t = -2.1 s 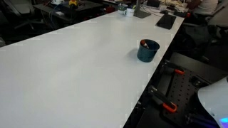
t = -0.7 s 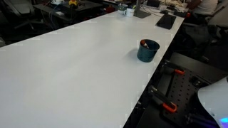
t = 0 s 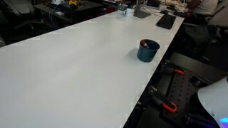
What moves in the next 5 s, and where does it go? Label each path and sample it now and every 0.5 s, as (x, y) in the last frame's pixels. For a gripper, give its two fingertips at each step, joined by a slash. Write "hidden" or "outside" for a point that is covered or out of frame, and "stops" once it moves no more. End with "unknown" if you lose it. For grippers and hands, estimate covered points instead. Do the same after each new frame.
gripper: outside outside outside outside outside outside outside (158, 5)/(150, 0) (157, 15)/(148, 12) (157, 16)/(148, 13) (157, 18)/(148, 15)

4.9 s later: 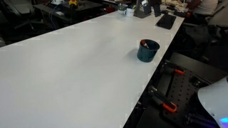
gripper: (157, 17)/(148, 14) (152, 25)/(143, 25) (145, 28)/(135, 28) (144, 27)/(135, 28) (146, 31)/(136, 31) (148, 36)/(138, 37) (149, 37)/(139, 38) (150, 39)/(140, 40) (150, 41)/(141, 42) (150, 41)/(141, 43) (150, 43)/(142, 44)

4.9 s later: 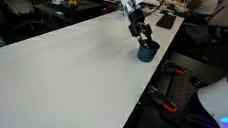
white marker with orange cap: (146, 46) (146, 46) (146, 46) (146, 46) (147, 46) (148, 47) (149, 47) (149, 47) (145, 46) (149, 47) (151, 48)
gripper: (150, 43)/(142, 44) (150, 44)/(143, 45) (151, 42)/(141, 44) (151, 43)/(142, 44) (148, 45)/(144, 46) (147, 44)/(144, 44) (146, 43)/(145, 43) (146, 43)/(144, 43) (144, 42)/(142, 42) (141, 39)/(139, 38) (144, 39)/(137, 37)

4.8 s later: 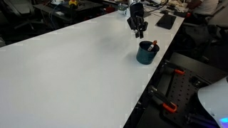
gripper: (142, 38)/(138, 38) (146, 39)/(136, 37) (146, 27)/(136, 25) (144, 15)/(137, 14) (144, 18)/(141, 19) (141, 14)/(138, 16) outside/(131, 1) outside/(129, 3) (124, 6)/(128, 10) (132, 15)/(137, 19) (132, 12)/(137, 16)

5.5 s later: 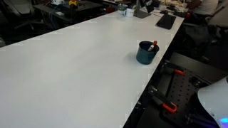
gripper: (143, 7)/(150, 11) (139, 8)/(145, 12) (137, 15)/(144, 20) (150, 28)/(157, 34) (150, 28)/(158, 34) (149, 28)/(155, 33) (146, 32)/(151, 36) (146, 33)/(151, 37) (147, 35)/(152, 39) (149, 38)/(153, 42) (150, 40)/(153, 43)

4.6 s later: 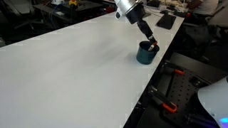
white marker with orange cap: (151, 48) (151, 48) (151, 48) (151, 48) (151, 48) (151, 48) (151, 48) (151, 48) (151, 48) (148, 46) (147, 45)
gripper: (150, 39)/(153, 42) (150, 40)/(153, 43) (149, 39)/(153, 43) (149, 40)/(153, 44) (150, 41)/(153, 45) (150, 43)/(153, 46) (150, 43)/(154, 47) (150, 45)/(153, 48) (149, 47)/(152, 50) (146, 42)/(150, 45) (146, 40)/(150, 43)

